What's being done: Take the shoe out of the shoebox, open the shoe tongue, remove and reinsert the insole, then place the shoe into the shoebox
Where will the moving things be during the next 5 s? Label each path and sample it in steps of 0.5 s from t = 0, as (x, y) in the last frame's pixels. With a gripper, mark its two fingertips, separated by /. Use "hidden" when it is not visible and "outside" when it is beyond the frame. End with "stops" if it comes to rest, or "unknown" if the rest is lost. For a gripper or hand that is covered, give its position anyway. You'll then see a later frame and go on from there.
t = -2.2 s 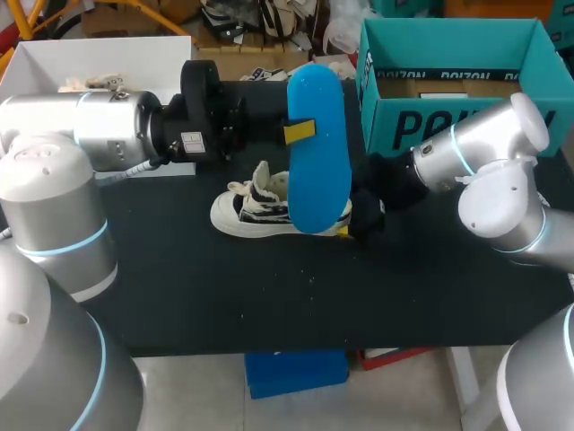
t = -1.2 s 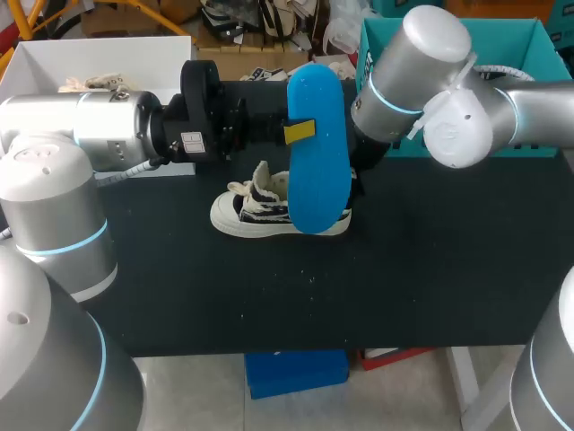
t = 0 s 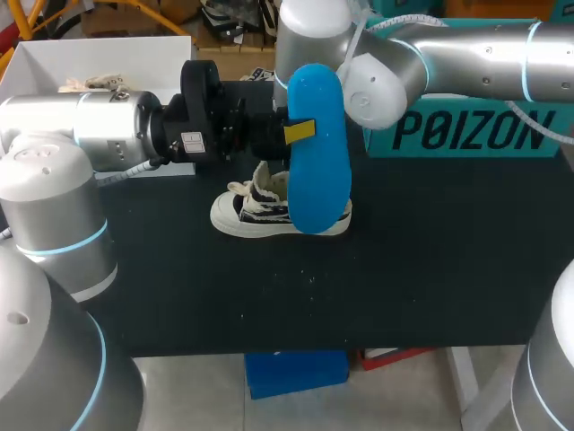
black and white sneaker: (282, 207) (282, 207) (282, 206) (293, 194) (305, 181) (313, 176) (312, 181) (312, 185) (316, 187) stops
robot's right gripper: (293, 203)/(286, 170) (285, 196)/(282, 181) (283, 189)/(283, 188) (287, 178)/(287, 177) (308, 154)/(308, 153) (319, 153)/(320, 153) (319, 158)/(320, 158) (317, 177)/(318, 177) (320, 178)/(330, 178) (303, 162)/(343, 170) (309, 150)/(347, 162)

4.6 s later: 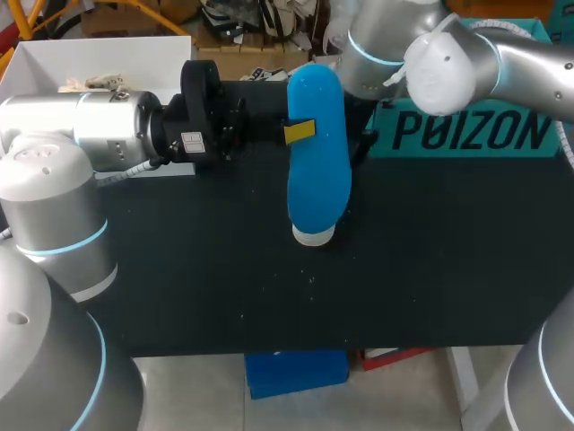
blue and white insole: (318, 150) (318, 150) (318, 150) (318, 150) (318, 150) (316, 149) (313, 149) (313, 148) (319, 150) (306, 181) (298, 186)
robot's left gripper: (314, 123)/(314, 125) (314, 123)/(314, 125) (314, 123)/(314, 125) (314, 123)/(314, 125) (314, 123)/(314, 125) (314, 123)/(314, 125) (317, 130)/(317, 134) (314, 141)/(314, 145) (320, 153)/(320, 158) (306, 191)/(306, 196) (296, 191)/(295, 195)
robot's right gripper: (303, 160)/(343, 169) (310, 150)/(348, 163) (315, 144)/(351, 162) (329, 138)/(356, 166) (337, 134)/(352, 167) (343, 129)/(347, 165) stops

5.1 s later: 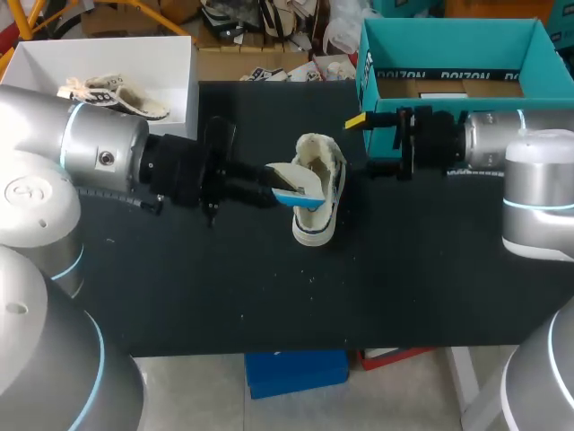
blue and white insole: (297, 184) (301, 210) (295, 206) (291, 212) (283, 221) (275, 215) (276, 195) (283, 185) (295, 181) (302, 181) (303, 181)
robot's left gripper: (296, 190)/(295, 194) (299, 228)/(297, 231) (291, 230)/(289, 233) (287, 244)/(286, 247) (283, 254)/(282, 256) (273, 246)/(272, 248) (278, 229)/(277, 230) (284, 217)/(284, 218) (298, 210)/(297, 212) (302, 206)/(301, 208) (301, 206)/(301, 208)
robot's right gripper: (345, 128)/(347, 165) (345, 128)/(347, 165) (345, 128)/(347, 165) (345, 128)/(347, 165) (345, 128)/(347, 165) (345, 128)/(347, 165) (345, 128)/(347, 165) (345, 128)/(347, 165) (345, 128)/(347, 165) (345, 128)/(347, 163) (328, 141)/(332, 174)

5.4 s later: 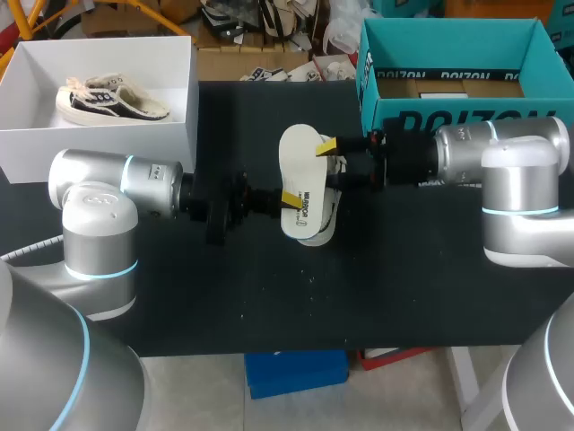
robot's left gripper: (301, 206)/(301, 208) (301, 206)/(301, 208) (301, 206)/(301, 208) (300, 204)/(294, 218) (290, 186)/(262, 216) (296, 190)/(261, 216) (313, 183)/(270, 203) (318, 181)/(268, 195) (319, 184)/(269, 196) (314, 166)/(265, 176) (311, 136)/(264, 145)
robot's right gripper: (315, 153)/(318, 179) (298, 165)/(301, 179) (298, 171)/(298, 173) stops

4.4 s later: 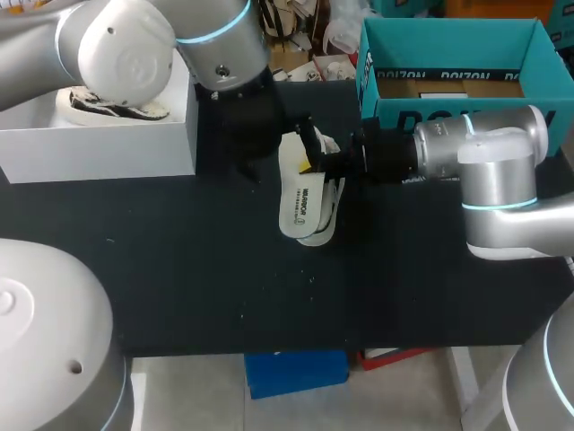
robot's left gripper: (315, 170)/(266, 181) (311, 142)/(264, 151) (308, 120)/(263, 129) (314, 110)/(269, 118) (328, 118)/(282, 126) (333, 154)/(285, 161) (333, 182)/(283, 192) (324, 172)/(279, 192) (296, 167)/(263, 198) (285, 158)/(264, 197) (281, 167)/(265, 202)

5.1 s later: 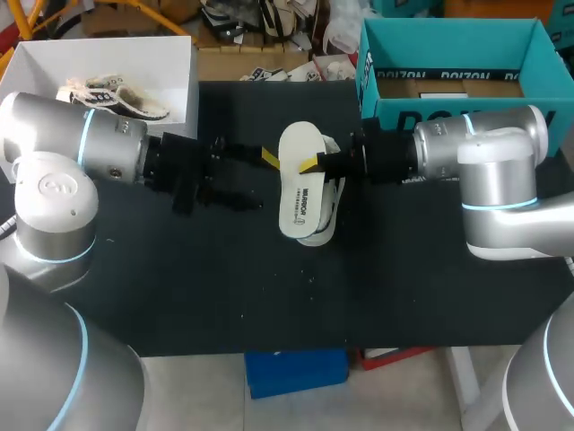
blue and white insole: (301, 180) (301, 180) (301, 180) (301, 180) (302, 180) (302, 180) (303, 179) (303, 196) (288, 219) (278, 227) (275, 231)
robot's left gripper: (279, 168)/(265, 202) (273, 167)/(267, 198) (276, 169)/(272, 198) (279, 171)/(278, 198) (294, 167)/(292, 190) (296, 181)/(296, 185) (298, 180)/(298, 181) (298, 196)/(298, 197) (283, 218)/(283, 219) (271, 224)/(270, 226) (271, 228)/(270, 229)
robot's right gripper: (298, 171)/(298, 173) (298, 171)/(298, 173) (298, 171)/(298, 173) (298, 171)/(298, 173) (298, 171)/(298, 173) (298, 171)/(298, 173) (299, 171)/(299, 172) (308, 162)/(314, 184) (340, 168)/(352, 199) (369, 174)/(387, 206) (384, 173)/(405, 206)

